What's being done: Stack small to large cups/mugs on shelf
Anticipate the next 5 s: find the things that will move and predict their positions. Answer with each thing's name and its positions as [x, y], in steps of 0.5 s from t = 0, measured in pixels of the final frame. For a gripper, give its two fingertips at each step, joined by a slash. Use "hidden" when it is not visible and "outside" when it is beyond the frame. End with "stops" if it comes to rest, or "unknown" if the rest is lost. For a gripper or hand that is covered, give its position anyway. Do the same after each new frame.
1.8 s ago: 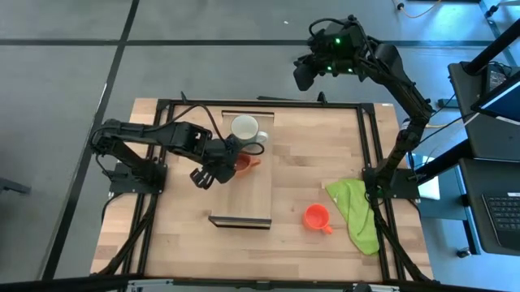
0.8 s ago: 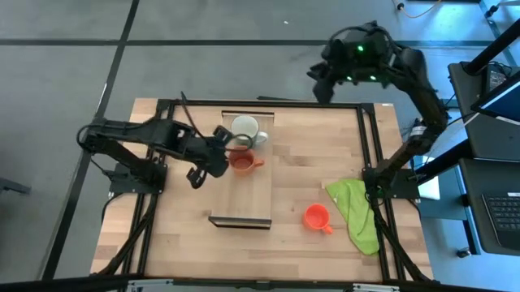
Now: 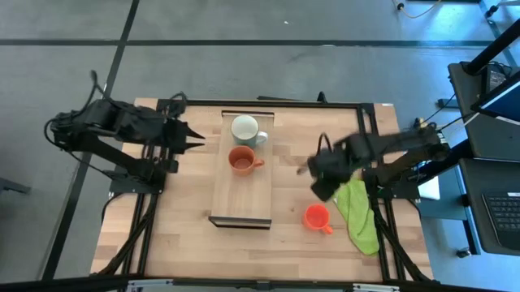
robot's left gripper: [204, 140]/[204, 144] [199, 139]/[199, 143] [199, 139]/[199, 143] [199, 136]/[199, 140] [199, 135]/[199, 139] [198, 135]/[198, 139] [199, 134]/[198, 138] [198, 133]/[198, 137] [198, 133]/[198, 137] stops
robot's right gripper: [329, 185]/[332, 182] [320, 208]/[323, 205] [324, 212]/[327, 210] [322, 208]/[326, 206] [320, 210]/[323, 208] [320, 212]/[324, 209] [320, 212]/[323, 210] [321, 210]/[321, 210] [315, 204]/[315, 204] [314, 204]/[314, 203] [309, 202]/[311, 196]

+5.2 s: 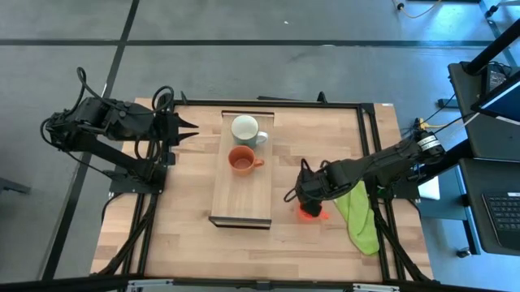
bright orange mug: [310, 212] [310, 211] [310, 211] [310, 210] [311, 209] [312, 209] [311, 204] [301, 185] [278, 176] [261, 184] [246, 195]
robot's right gripper: [310, 194]/[313, 188] [321, 201]/[327, 199] [316, 205]/[323, 204] [319, 206]/[325, 205] [319, 209]/[326, 208] [321, 207]/[323, 206] [318, 205]/[319, 205] [316, 182]/[316, 182] [293, 168]/[294, 168] [273, 176]/[274, 176] [258, 186]/[258, 186]

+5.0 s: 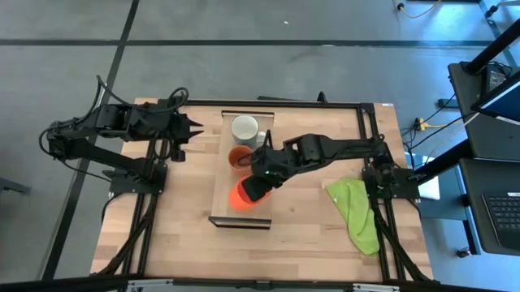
robot's left gripper: [203, 127]/[203, 131] [204, 127]/[204, 130] [203, 127]/[204, 130] [203, 127]/[204, 130] [204, 127]/[204, 130] [203, 126]/[204, 130] [203, 126]/[204, 130] [203, 126]/[204, 130] [209, 135]/[209, 139] [188, 122]/[187, 126] [159, 117]/[158, 121]
robot's right gripper: [258, 186]/[258, 186] [252, 191]/[252, 191] [252, 189]/[252, 189] [250, 190]/[251, 190] [251, 187]/[252, 187] [252, 188]/[252, 187] [249, 189]/[253, 186] [248, 189]/[252, 187] [241, 162]/[244, 158] [281, 136]/[280, 128] [310, 139]/[307, 131]

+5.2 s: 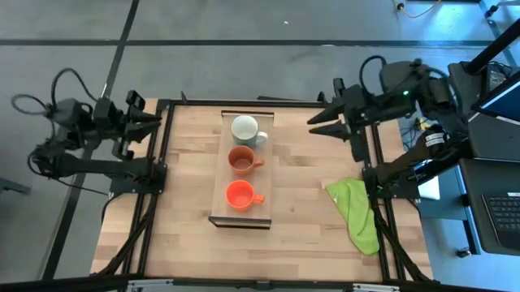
robot's left gripper: [163, 119]/[162, 123] [153, 132]/[152, 135] [174, 128]/[174, 131] [190, 136]/[190, 138] [199, 144]/[200, 146] [196, 147]/[197, 149] stops
robot's right gripper: [310, 134]/[308, 127] [332, 124]/[331, 118] [339, 138]/[337, 133] [338, 149]/[336, 144] [330, 153]/[330, 148] [321, 163]/[321, 158] stops

